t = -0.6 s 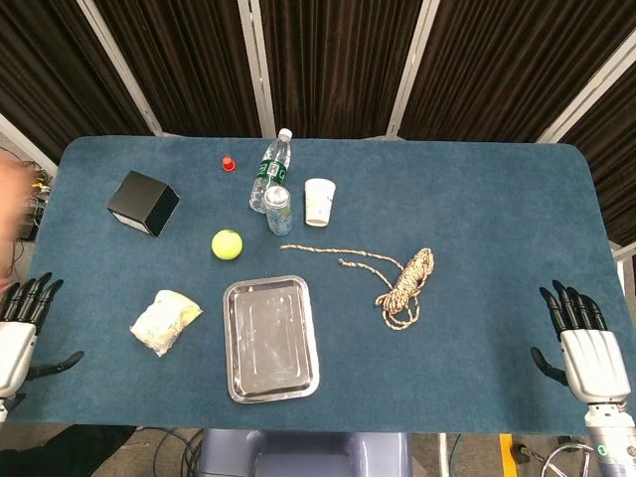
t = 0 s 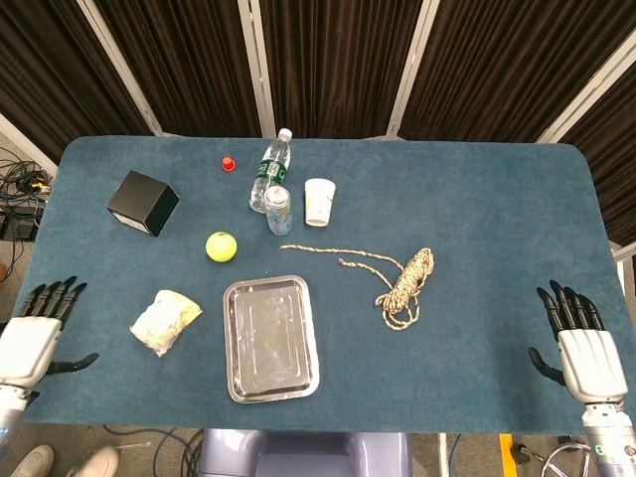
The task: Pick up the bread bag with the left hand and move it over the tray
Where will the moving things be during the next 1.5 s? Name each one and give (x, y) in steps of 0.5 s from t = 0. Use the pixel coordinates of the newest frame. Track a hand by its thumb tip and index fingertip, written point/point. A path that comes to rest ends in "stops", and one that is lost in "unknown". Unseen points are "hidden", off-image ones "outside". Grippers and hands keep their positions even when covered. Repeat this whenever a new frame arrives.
bread bag: (165, 322) (166, 322) (159, 318) (196, 318)
left hand: (97, 356)/(85, 284) (146, 351)/(148, 294) (153, 342)/(153, 300) (185, 342)/(188, 299)

